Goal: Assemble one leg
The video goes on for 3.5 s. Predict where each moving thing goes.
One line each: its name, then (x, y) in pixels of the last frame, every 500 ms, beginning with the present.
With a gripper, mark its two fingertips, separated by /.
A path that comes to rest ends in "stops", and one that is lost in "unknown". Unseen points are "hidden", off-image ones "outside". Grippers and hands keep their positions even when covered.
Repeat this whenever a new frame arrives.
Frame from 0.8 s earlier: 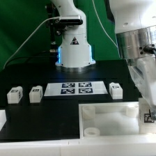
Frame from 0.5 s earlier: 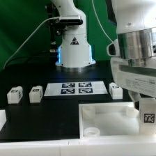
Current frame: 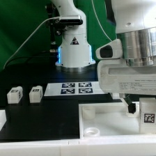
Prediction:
gripper: (135, 113)/outside (133, 113)/outside (142, 112)/outside (146, 110)/(153, 115) (148, 111)/(146, 116) (148, 108)/(145, 120) (149, 101)/(147, 111) (150, 97)/(149, 107)

